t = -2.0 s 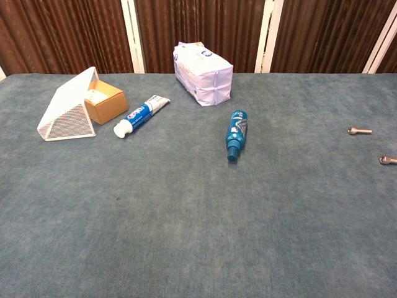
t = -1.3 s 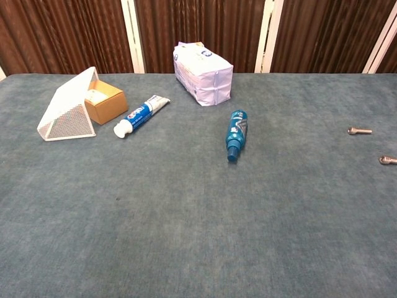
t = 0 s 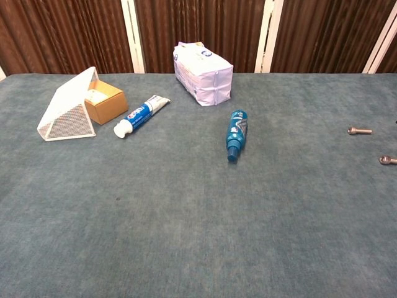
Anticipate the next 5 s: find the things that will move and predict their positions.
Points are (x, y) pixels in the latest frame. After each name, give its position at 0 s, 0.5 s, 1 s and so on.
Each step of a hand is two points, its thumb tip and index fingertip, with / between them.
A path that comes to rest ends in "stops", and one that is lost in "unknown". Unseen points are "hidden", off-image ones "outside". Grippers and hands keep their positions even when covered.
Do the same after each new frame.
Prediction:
right robot hand: outside outside (396, 163)/(396, 158) (396, 160)/(396, 155) (396, 153)/(396, 148) (396, 150)/(388, 143) (396, 138)/(391, 132) (389, 129)/(382, 124) (377, 131)/(371, 125) (372, 132)/(366, 126) (371, 136)/(366, 130)

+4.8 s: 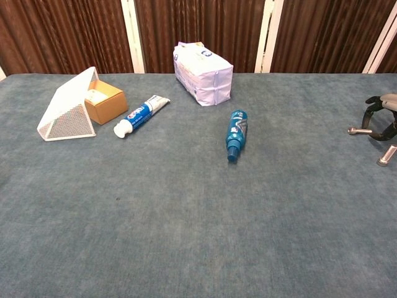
thin silver bolt: (359, 131) (361, 133) (362, 135) (360, 134) (359, 131) (359, 127) (354, 127) (348, 126) (346, 126) stops
right robot hand: (370, 134)/(364, 129) (372, 138)/(369, 132) (370, 140)/(368, 133) (368, 138)/(367, 133) (368, 132)/(366, 127) (368, 125)/(365, 120) (363, 124)/(359, 119) (356, 122)/(352, 117) (353, 122)/(349, 117) (354, 118)/(347, 110) outside

